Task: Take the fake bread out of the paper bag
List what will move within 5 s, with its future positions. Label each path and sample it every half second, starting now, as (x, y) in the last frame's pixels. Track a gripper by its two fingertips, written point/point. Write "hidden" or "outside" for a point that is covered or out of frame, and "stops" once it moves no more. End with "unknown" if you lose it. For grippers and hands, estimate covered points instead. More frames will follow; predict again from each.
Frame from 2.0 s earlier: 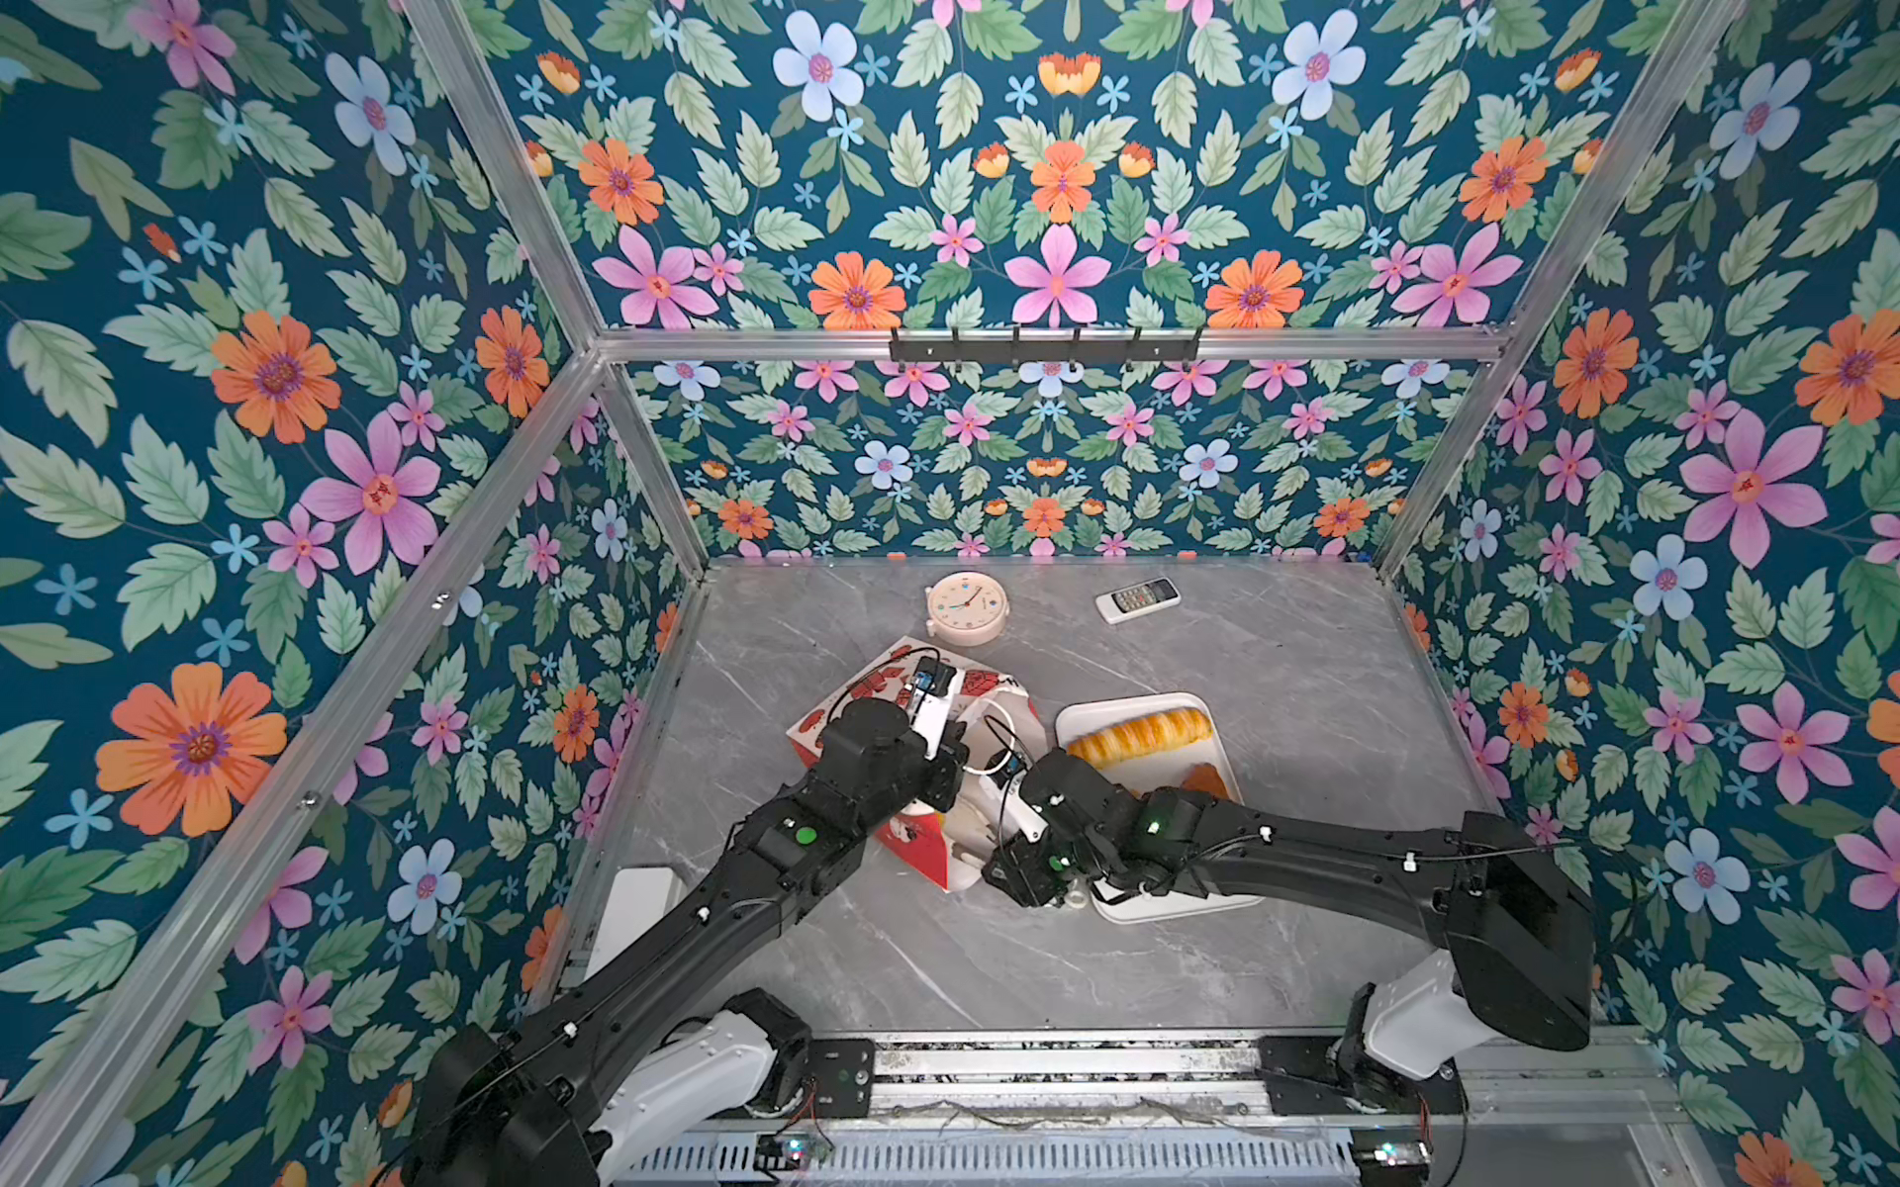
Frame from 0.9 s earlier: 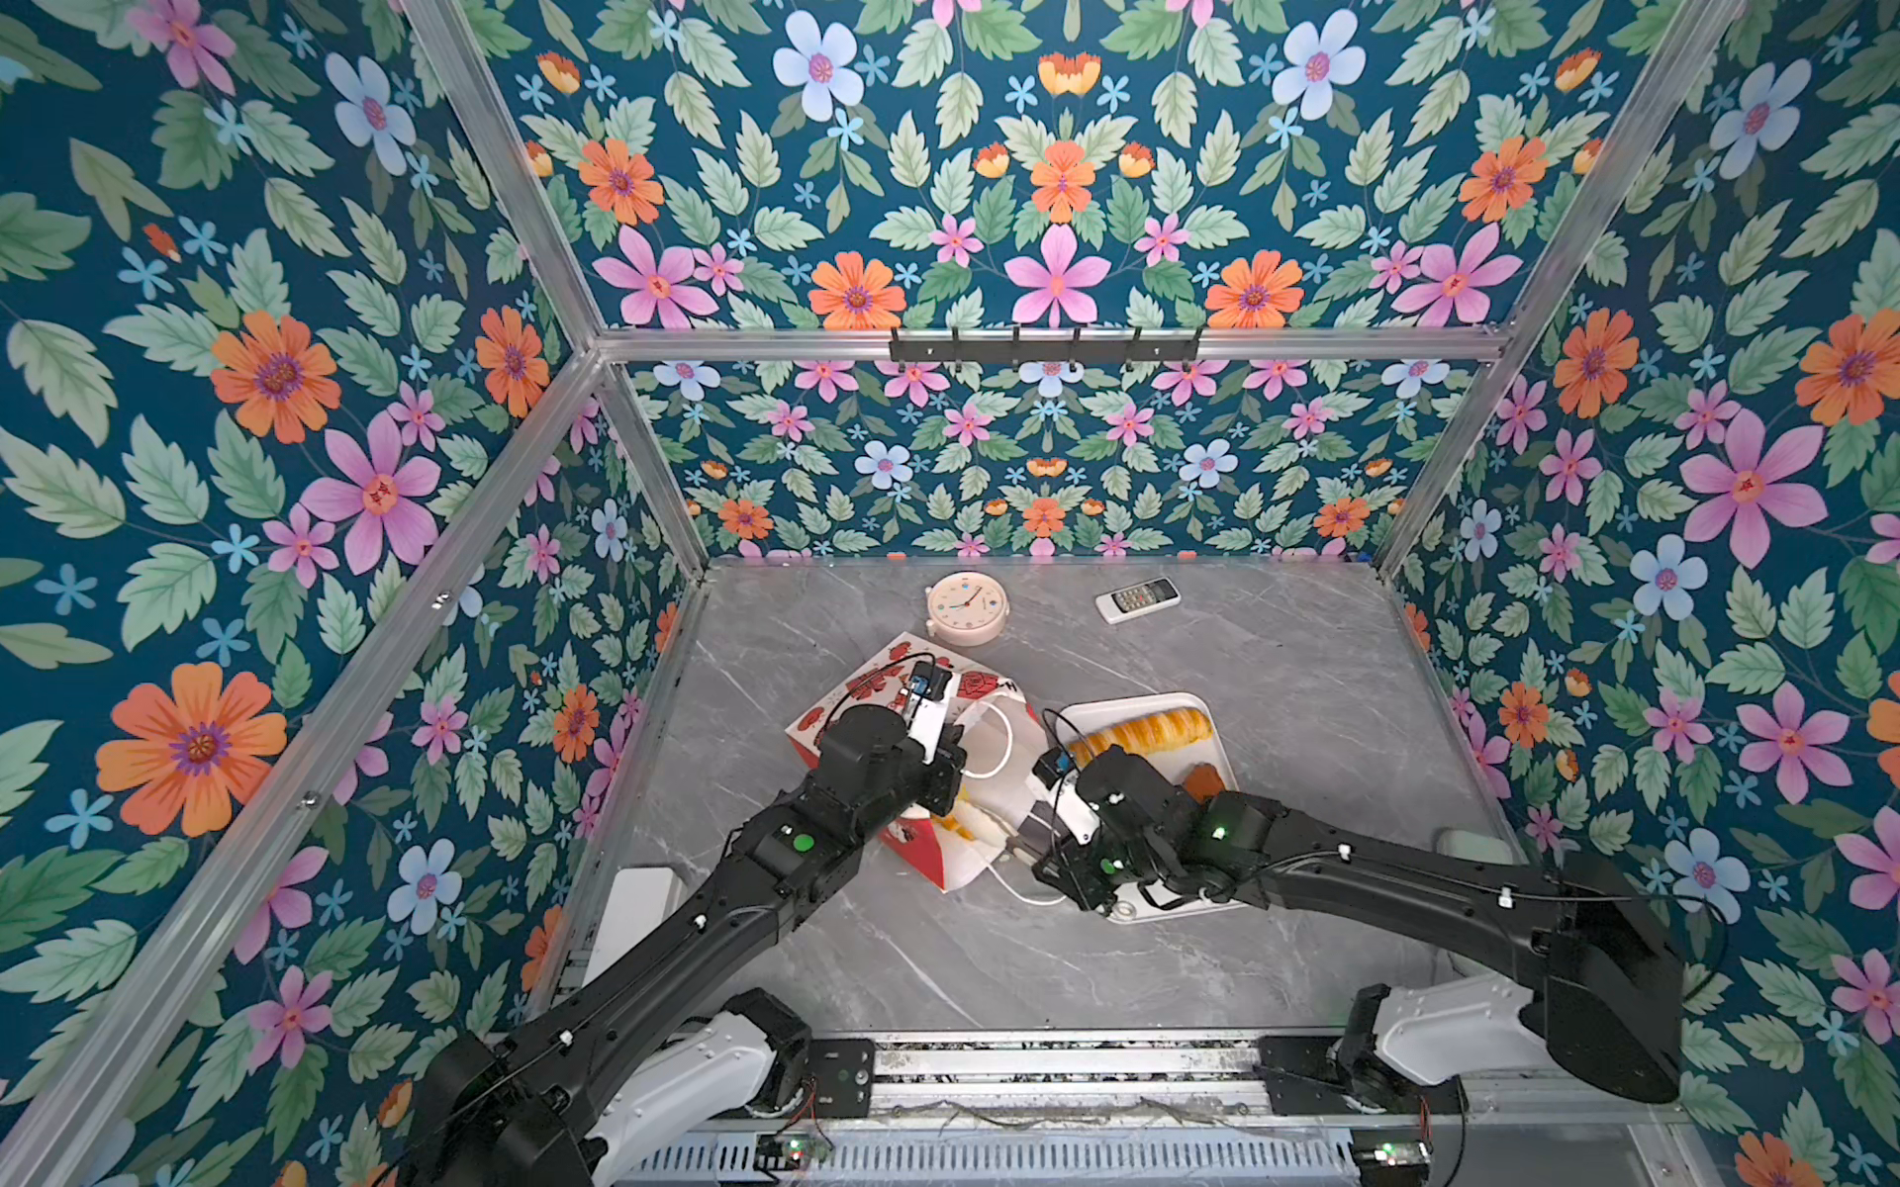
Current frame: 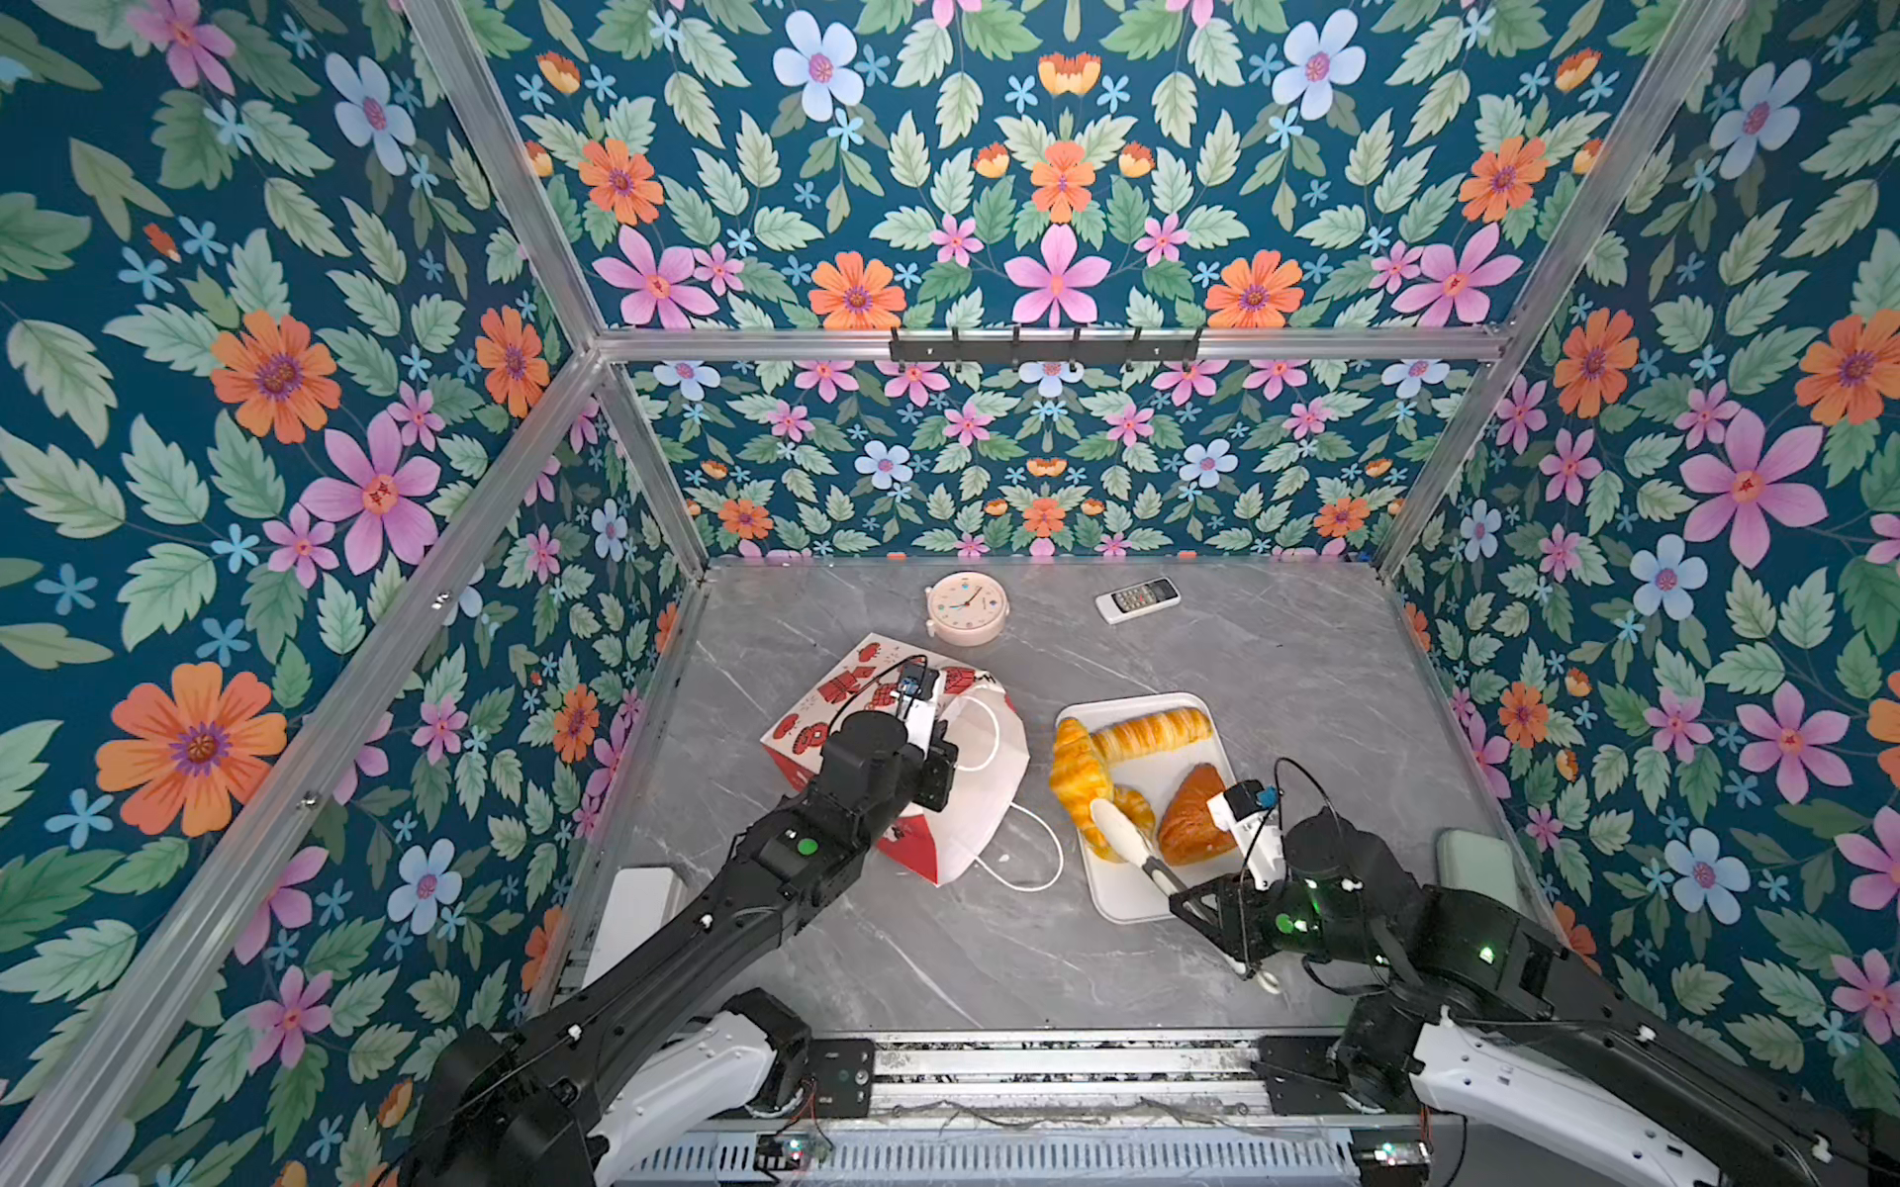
metal tongs with white tips: (1182, 893) (1218, 885) (1229, 849) (1210, 849) (1214, 849) (1222, 833) (1125, 841) (1031, 831) (988, 811) (977, 807) (1033, 821)
striped golden croissant: (1084, 783) (1142, 761) (1179, 745) stops
right gripper: (1173, 905)/(1196, 887) (1209, 897)/(1235, 882) (1214, 852)/(1244, 840) (1198, 852)/(1228, 837) (1202, 854)/(1232, 839) (1205, 837)/(1239, 822) (1106, 851)/(1132, 831) (1018, 849)/(1036, 826) (985, 831)/(1000, 807) (979, 823)/(993, 800) (1027, 835)/(1045, 812)

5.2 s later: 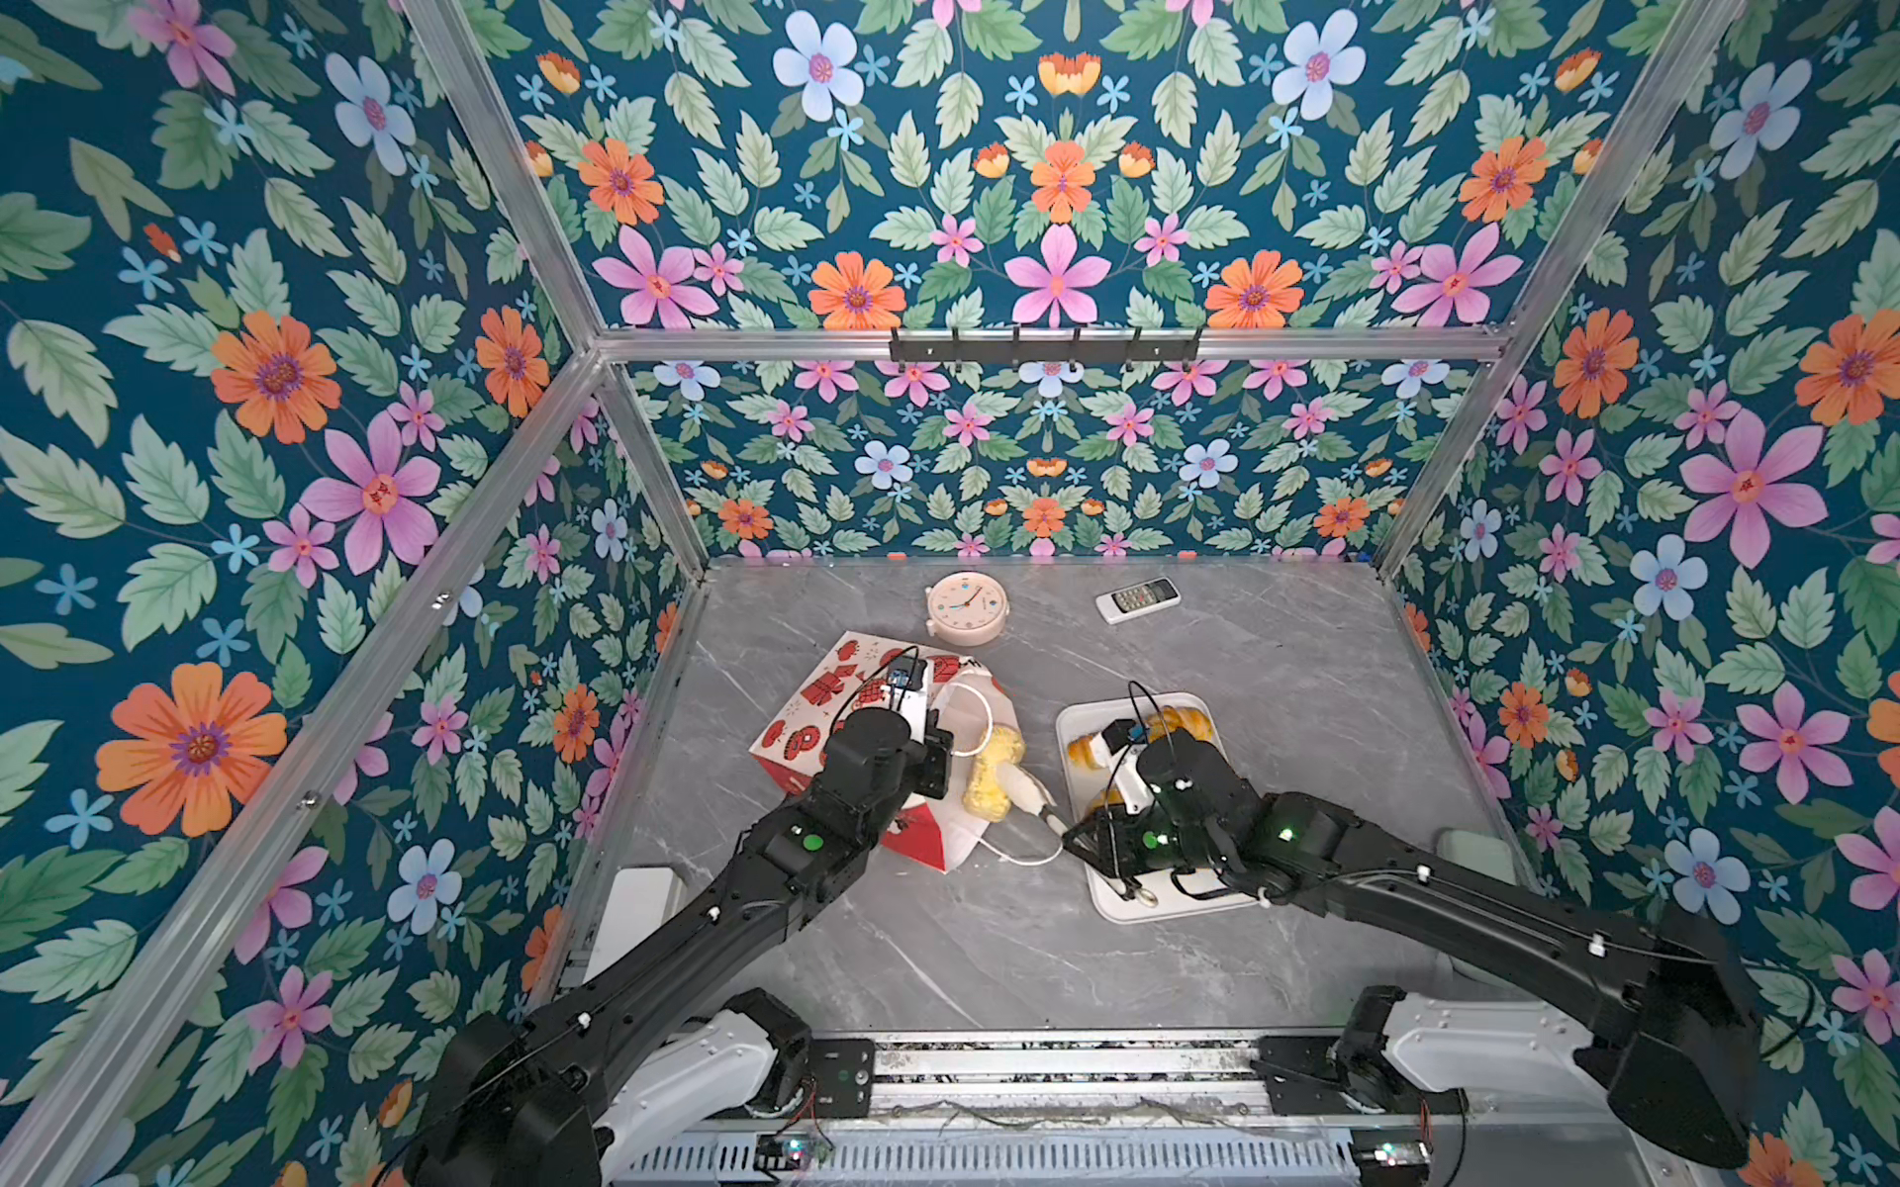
metal tongs with white tips: (1081, 834) (1204, 831) (1229, 823) (1229, 813) (1199, 807) (1200, 824) (1205, 830) (1213, 828) stops
yellow croissant: (994, 772) (1131, 764) (1162, 761) (1167, 760) hidden hidden (1159, 768) stops
right gripper: (1066, 846)/(1087, 825) (1190, 841)/(1218, 822) (1217, 840)/(1248, 822) (1220, 840)/(1253, 822) (1193, 840)/(1226, 822) (1191, 853)/(1227, 835) (1197, 857)/(1232, 839) (1208, 855)/(1243, 837) stops

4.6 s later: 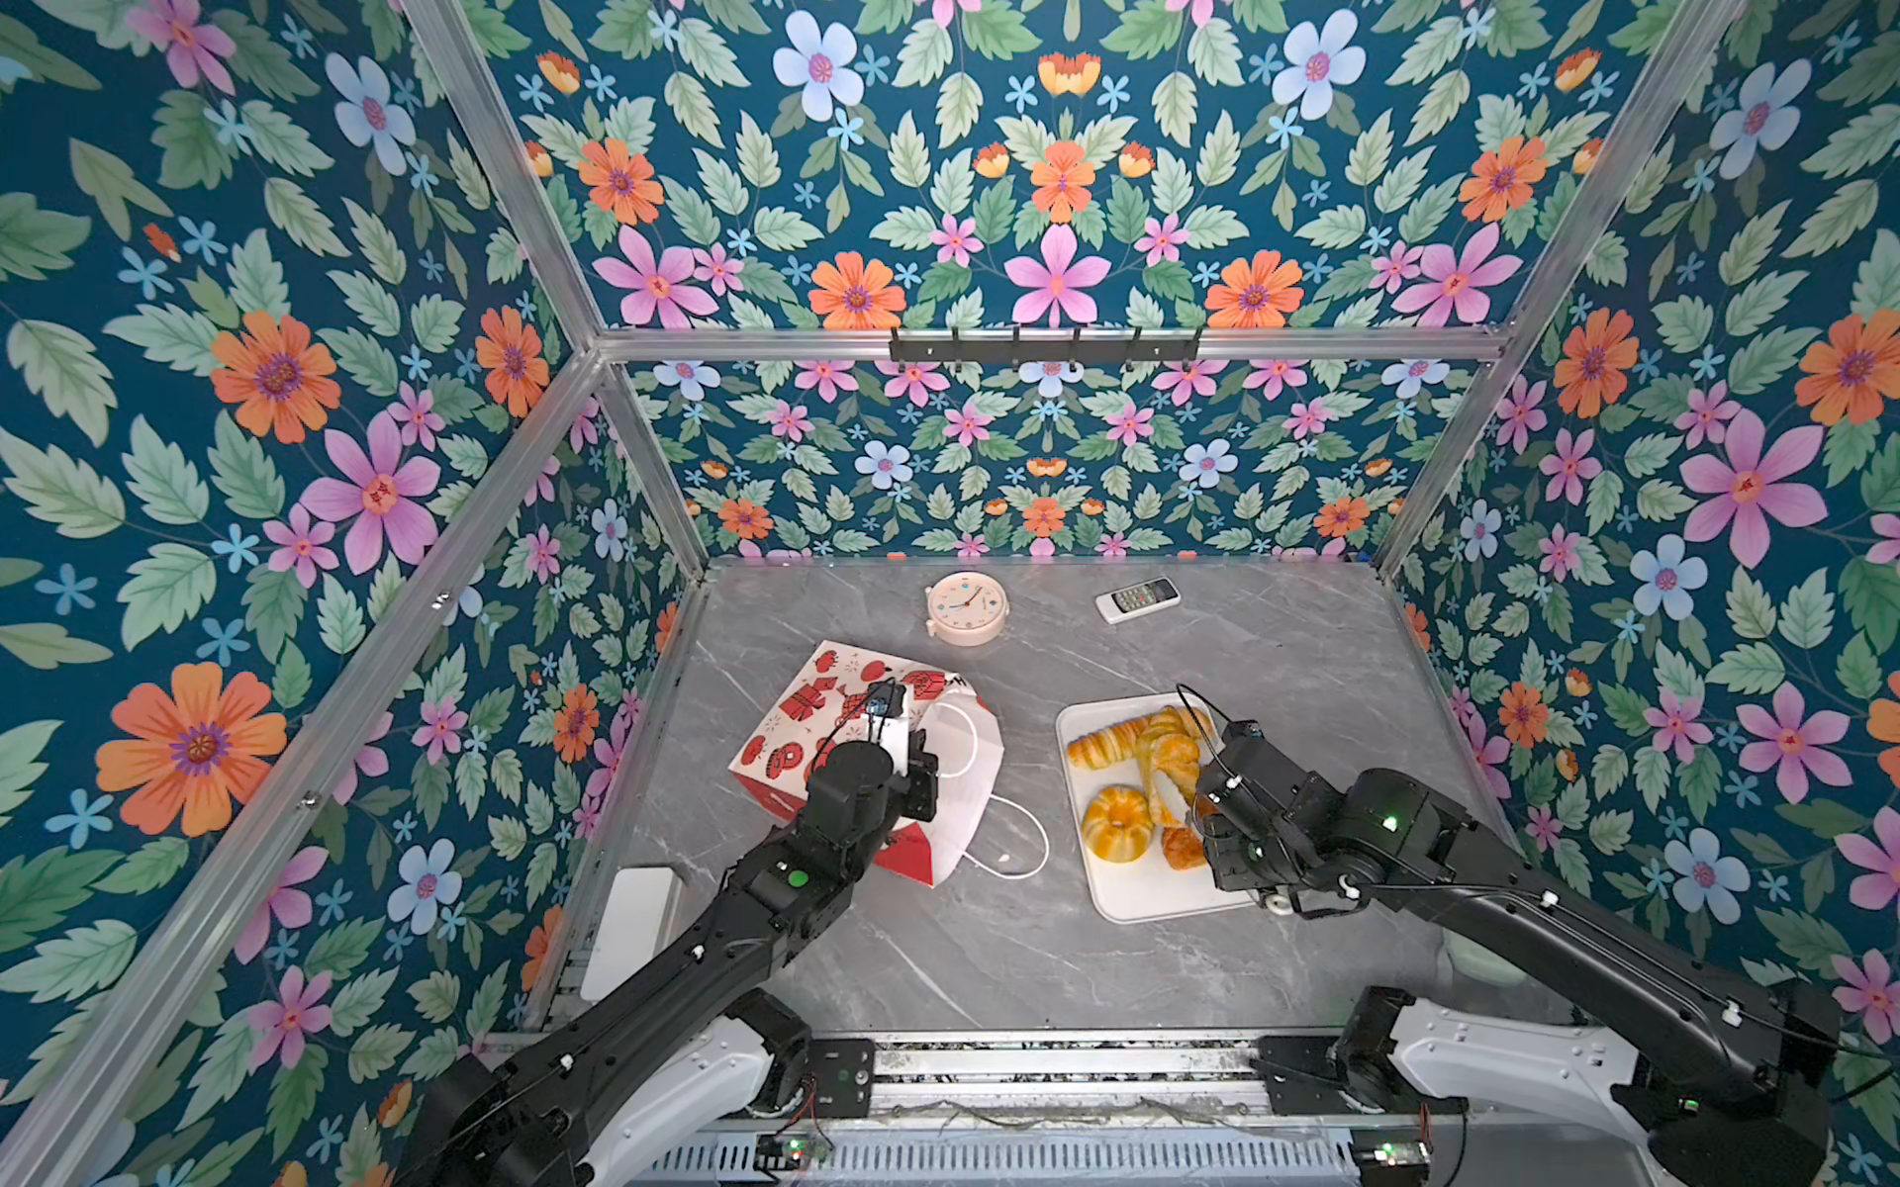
metal tongs with white tips: (1223, 834) (1226, 836) (1228, 839) (1210, 865) (1203, 878) (1195, 891) (1173, 887) (1164, 884) (1171, 904) (1211, 985) (1211, 985)
yellow croissant: (1167, 772) (1167, 775) (1167, 779) (1145, 810) (1136, 835) (1127, 859) (1116, 864) stops
right gripper: (1217, 858)/(1250, 840) (1218, 859)/(1251, 841) (1220, 860)/(1252, 842) (1207, 884)/(1234, 860) (1195, 902)/(1226, 878) (1184, 919)/(1219, 896) (1157, 919)/(1192, 895) (1146, 913)/(1186, 890) (1144, 909)/(1191, 888) (1151, 921)/(1209, 900) (1172, 963)/(1227, 943)

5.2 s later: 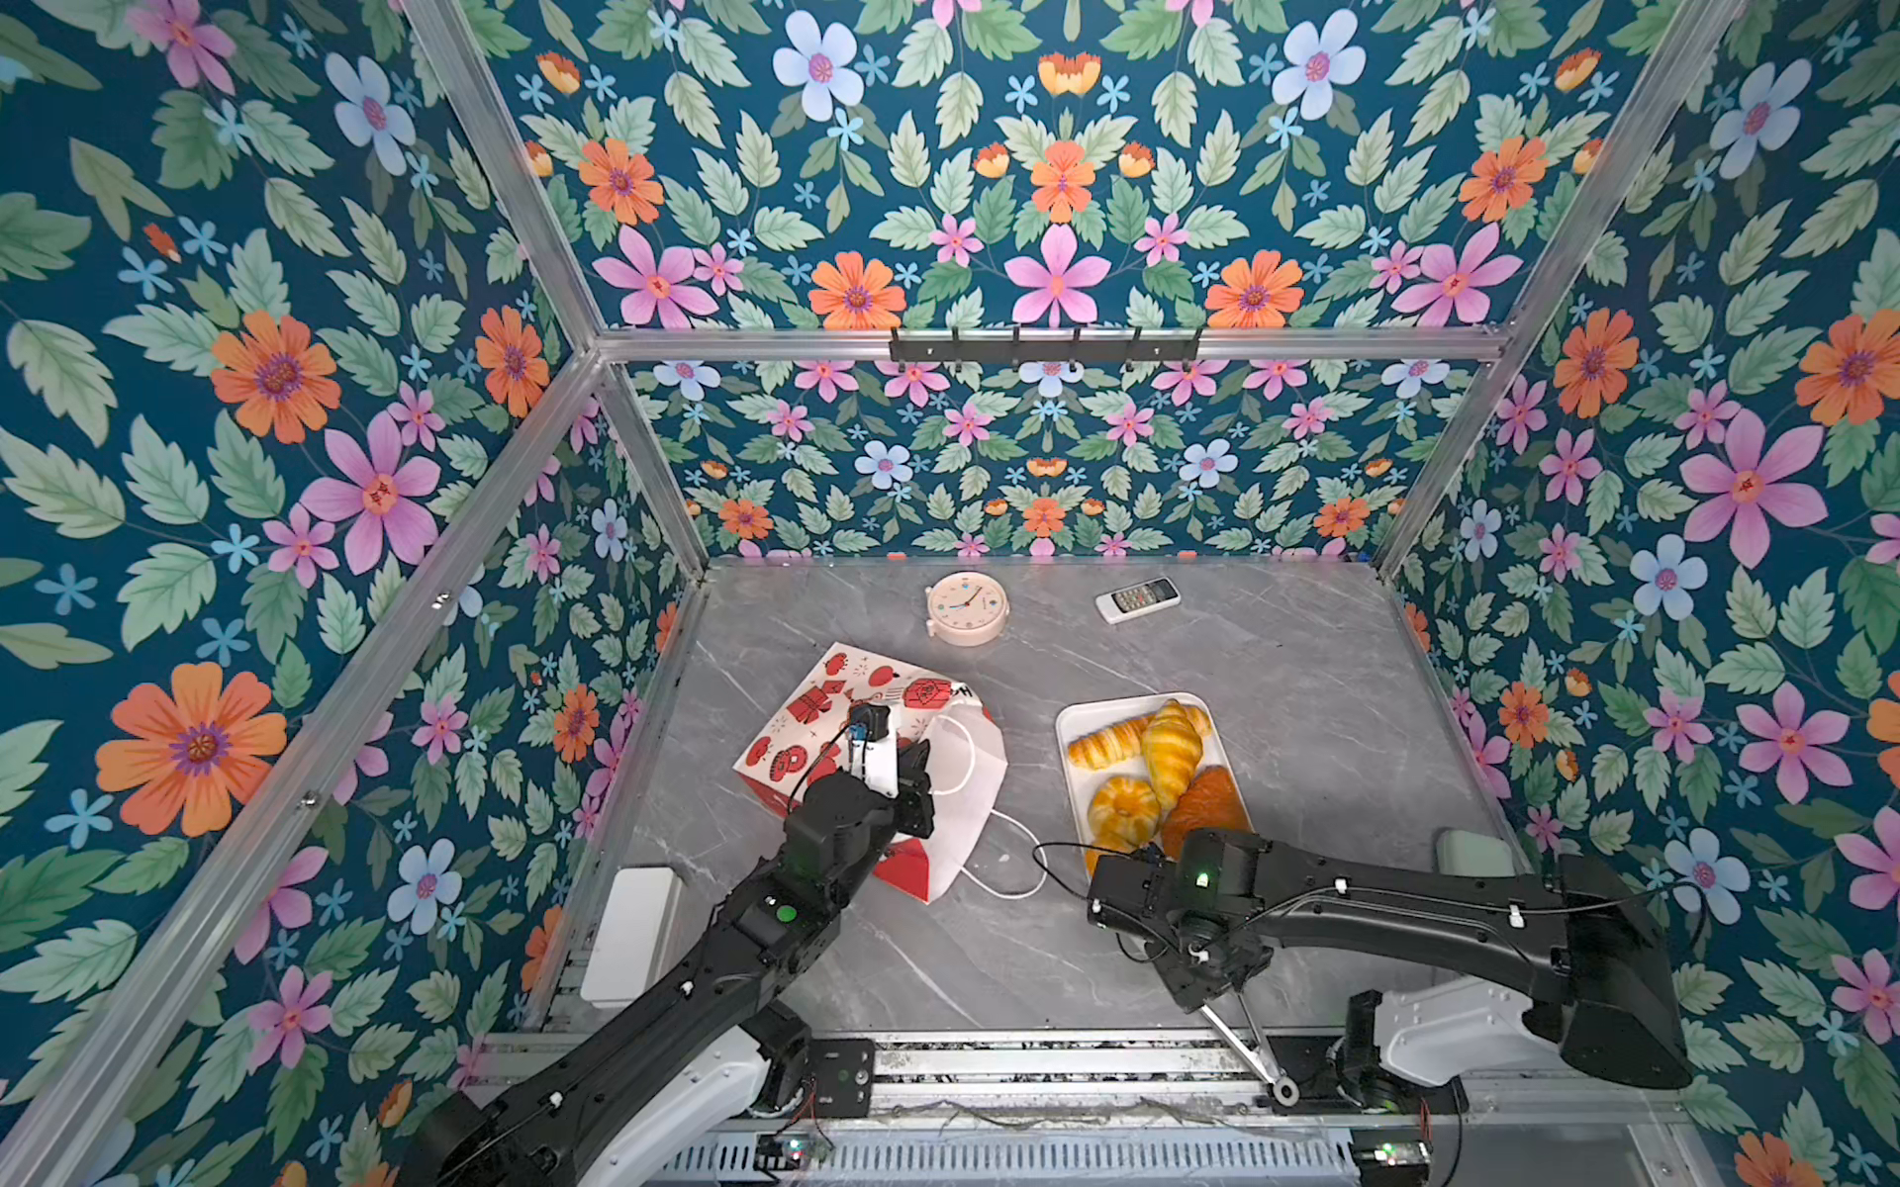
metal tongs with white tips: (1211, 985) (1211, 985) (1211, 985) (1204, 983) (1203, 933) (1226, 820) (1271, 745) (1279, 730) stops
right gripper: (1179, 991)/(1232, 970) (1196, 997)/(1247, 979) (1205, 1003)/(1250, 985) (1210, 993)/(1242, 978) (1216, 941)/(1241, 928) (1238, 831)/(1260, 823) (1273, 752)/(1299, 751) (1286, 733)/(1315, 742) (1254, 749)/(1299, 758) stops

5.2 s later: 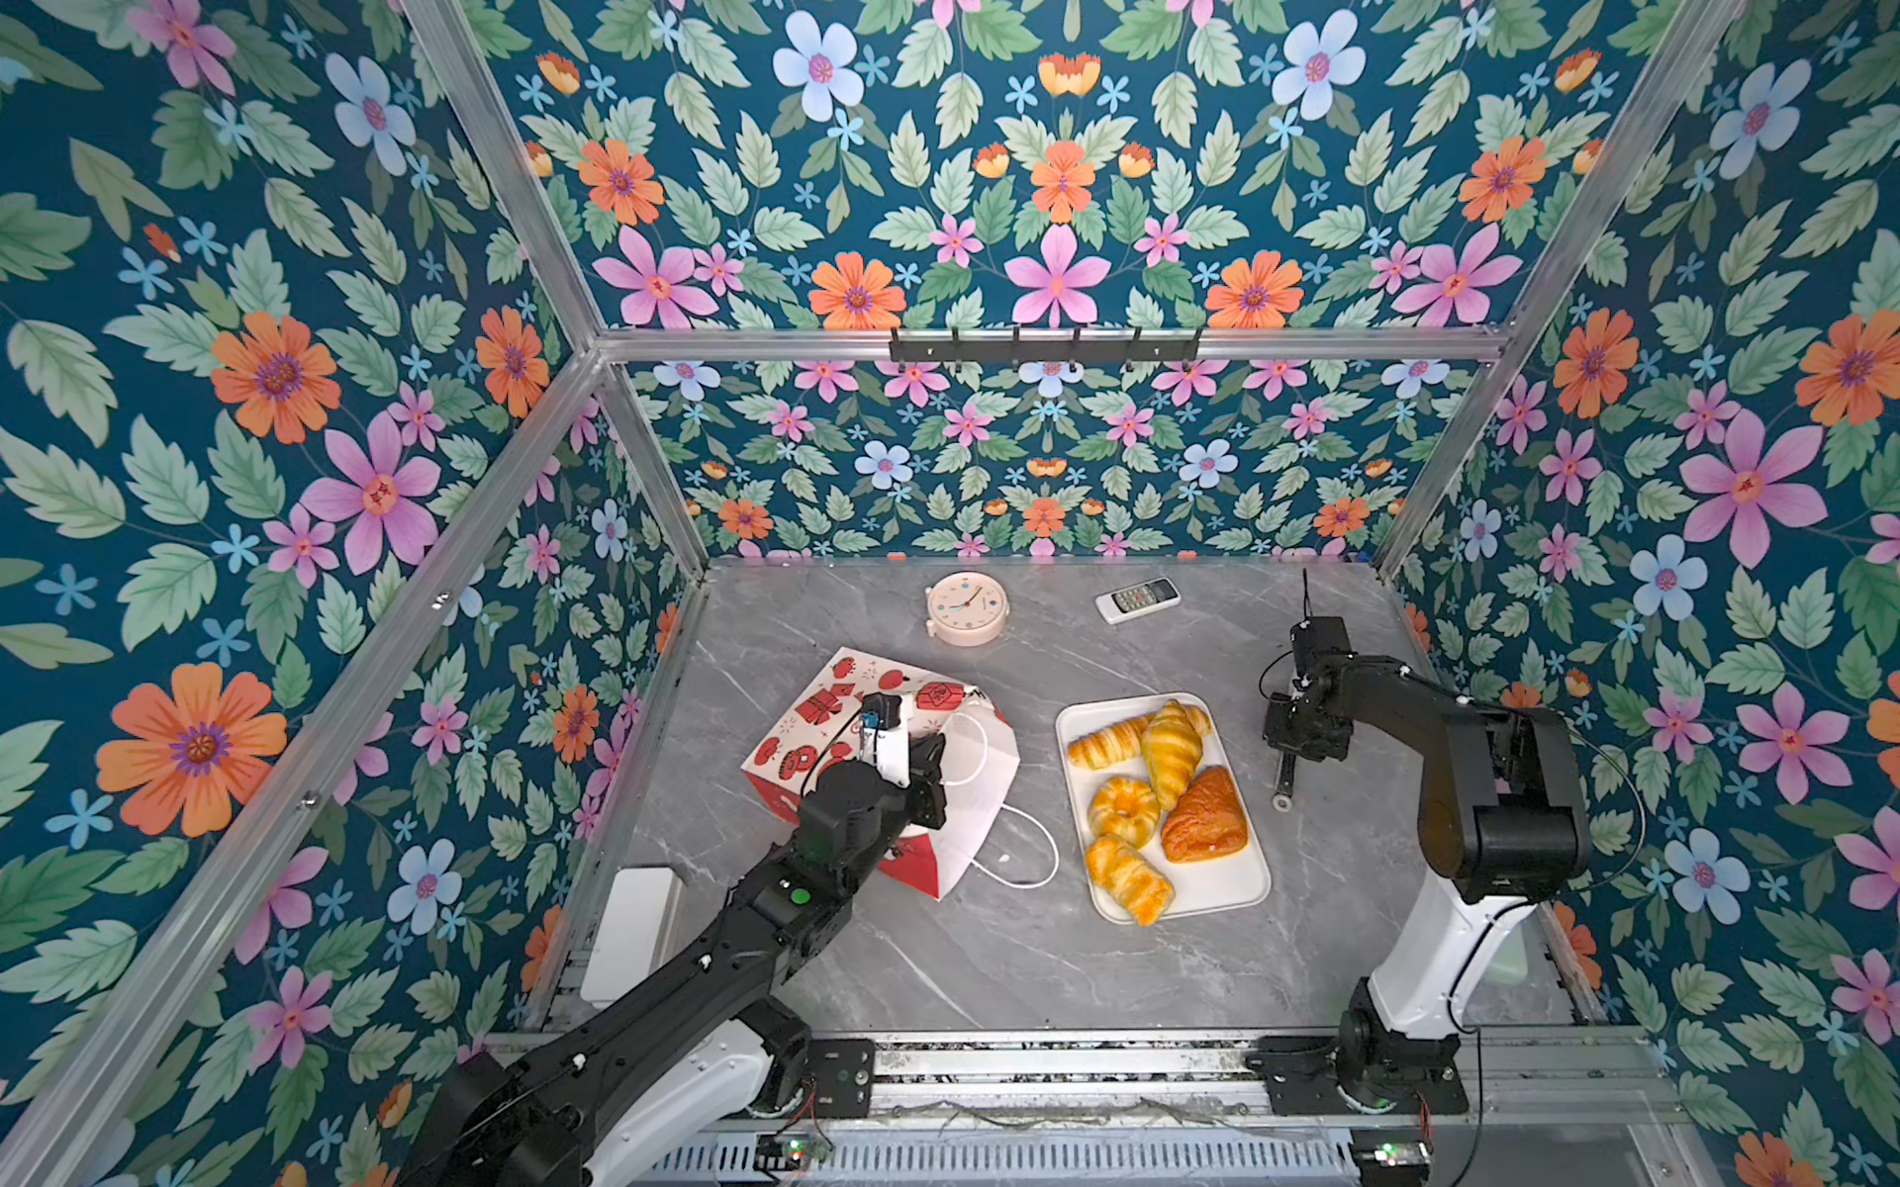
metal tongs with white tips: (1291, 727) (1206, 787) (1092, 860) (1015, 878) (1021, 864) (986, 822) (960, 808) (948, 797) stops
right gripper: (1268, 736)/(1303, 745) (1193, 798)/(1225, 791) (1088, 880)/(1113, 857) (1009, 896)/(1030, 869) (1015, 875)/(1036, 849) (983, 840)/(1001, 813) (961, 824)/(978, 797) (954, 814)/(969, 788) stops

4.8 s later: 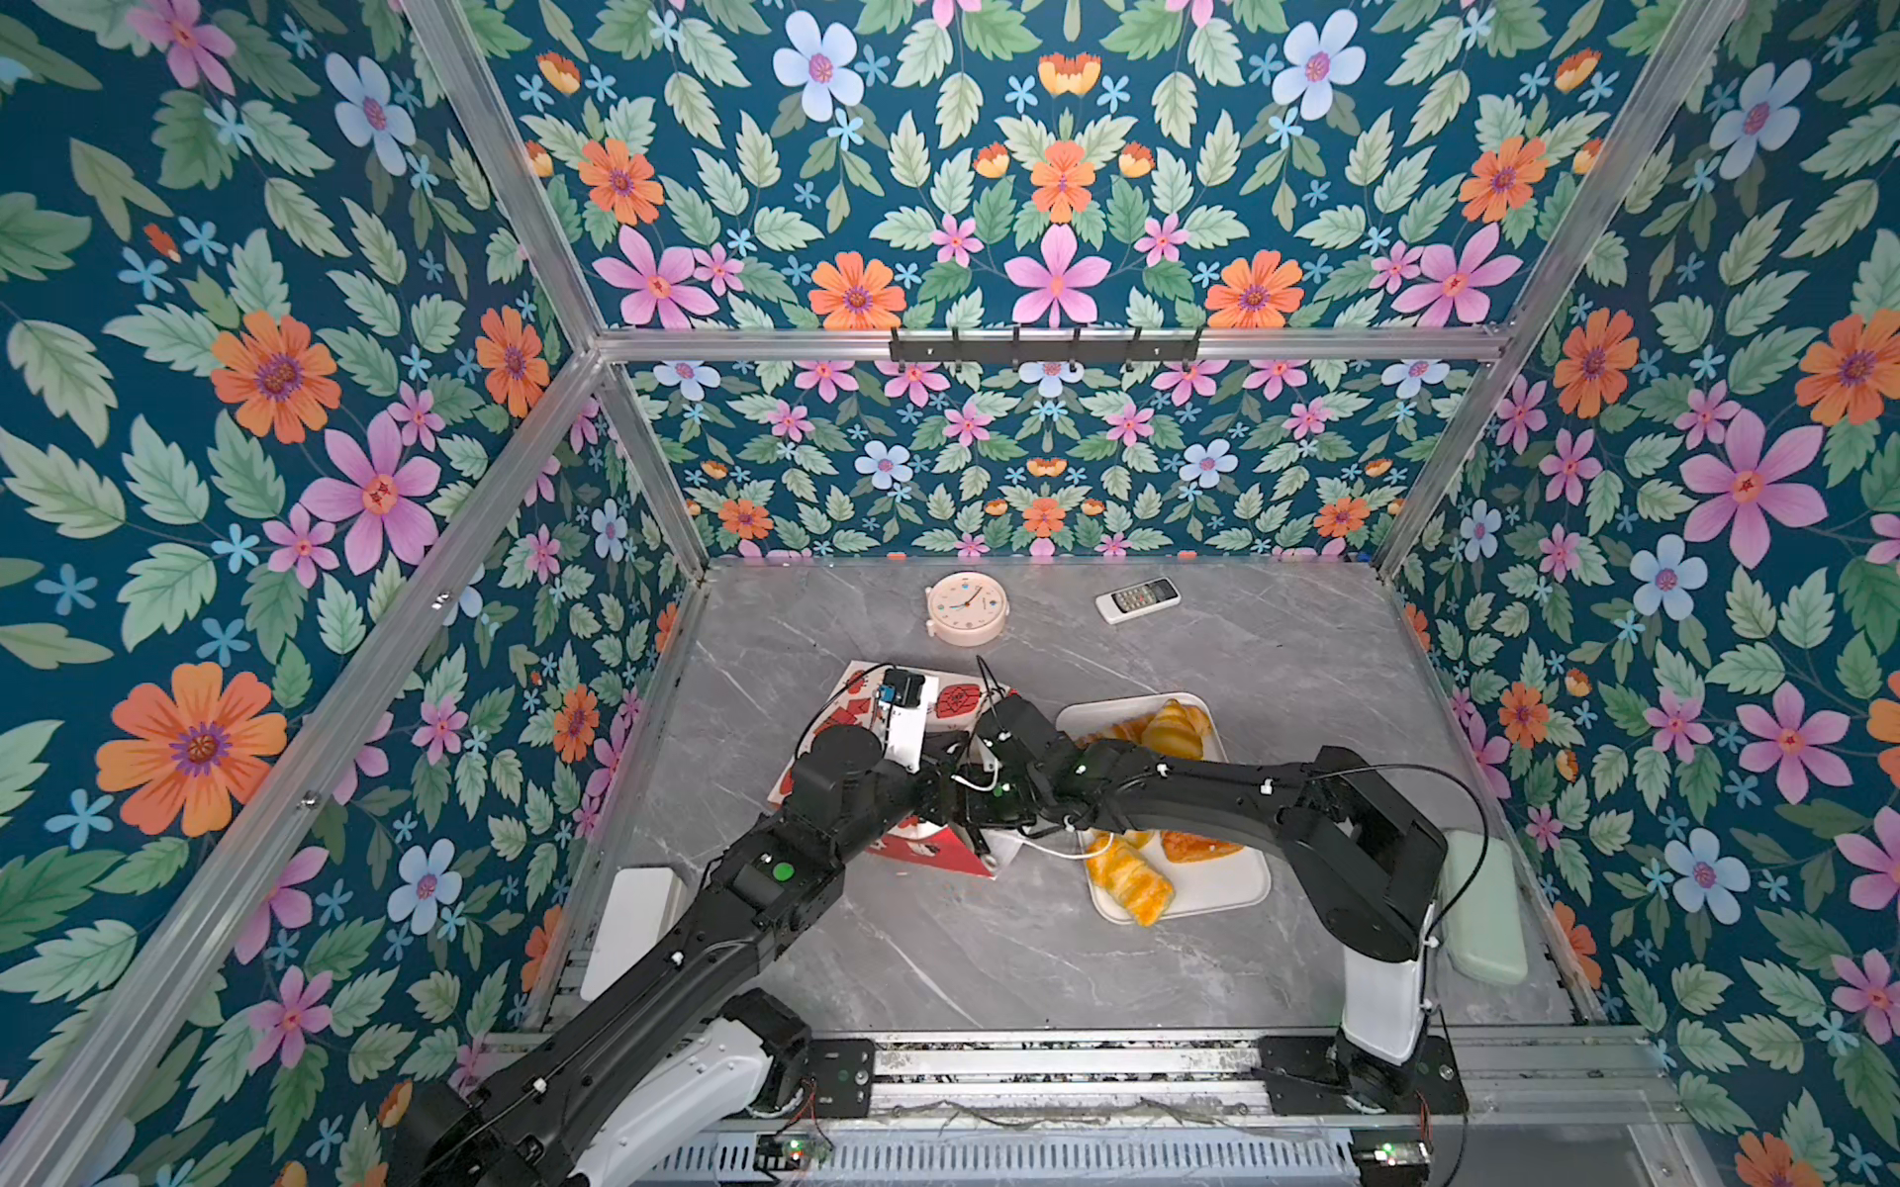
red and white paper bag: (897, 769) (908, 780) (908, 775) (900, 772) (892, 773) (884, 774) (889, 771) (904, 764) (934, 750) (923, 760) (911, 767)
metal tongs with white tips: (911, 783) (965, 798) (1021, 801) (1083, 823) (1133, 845) (1183, 867) (1205, 862) (1216, 847) (1146, 839) (1067, 857) (1011, 860)
round tan bagel: hidden hidden (950, 757) (994, 766) (1053, 776) (1112, 787) (1133, 786) stops
left gripper: (953, 733)/(965, 739) (953, 736)/(965, 742) (947, 733)/(959, 739) (936, 725)/(948, 730) (929, 727)/(941, 732) (922, 729)/(934, 733) (926, 725)/(938, 728) (939, 716)/(951, 719) (964, 694)/(976, 700) (956, 736)/(966, 744) (950, 766)/(959, 775)
right gripper: (920, 798)/(935, 775) (971, 819)/(986, 792) (1015, 825)/(1033, 798) (1066, 847)/(1087, 825) (1120, 861)/(1143, 842) (1173, 875)/(1199, 859) (1194, 872)/(1222, 856) (1201, 858)/(1232, 841) (1131, 859)/(1161, 838) (1056, 876)/(1080, 854) (1007, 879)/(1028, 856)

